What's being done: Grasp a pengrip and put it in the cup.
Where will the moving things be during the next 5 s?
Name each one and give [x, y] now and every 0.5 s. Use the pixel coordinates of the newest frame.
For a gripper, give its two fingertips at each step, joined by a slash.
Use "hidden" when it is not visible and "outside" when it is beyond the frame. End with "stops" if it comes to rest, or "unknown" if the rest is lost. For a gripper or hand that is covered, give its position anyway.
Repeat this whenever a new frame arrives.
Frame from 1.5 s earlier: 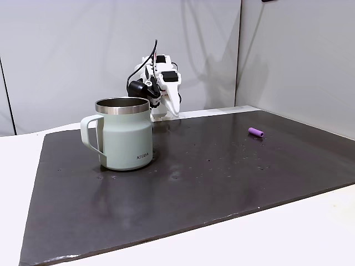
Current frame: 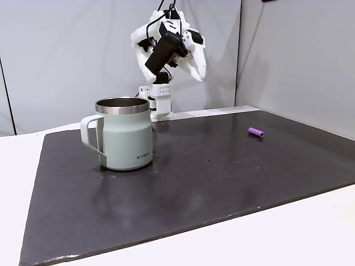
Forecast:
purple pen grip: [256, 132] [256, 132] [256, 132] [256, 132] [256, 132] [256, 132] [256, 132] [254, 133] [250, 126] [232, 86] [166, 60]
white robot gripper: [200, 81]/[203, 78] [218, 72]/[229, 74] [229, 81]/[242, 81] [238, 94]/[253, 92] [246, 107]/[262, 103] [249, 124]/[264, 119] [249, 135]/[265, 130] [250, 137]/[259, 134] [246, 130]/[253, 128] [228, 88]/[237, 87] [163, 61]/[169, 61]

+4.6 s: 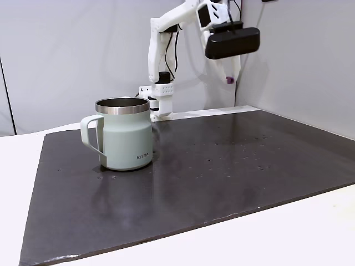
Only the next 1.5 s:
purple pen grip: [230, 80] [156, 57] [128, 51] [125, 58]
white robot gripper: [226, 83]/[235, 81] [153, 58]/[159, 58] [124, 54]/[129, 51] [120, 61]/[126, 58]

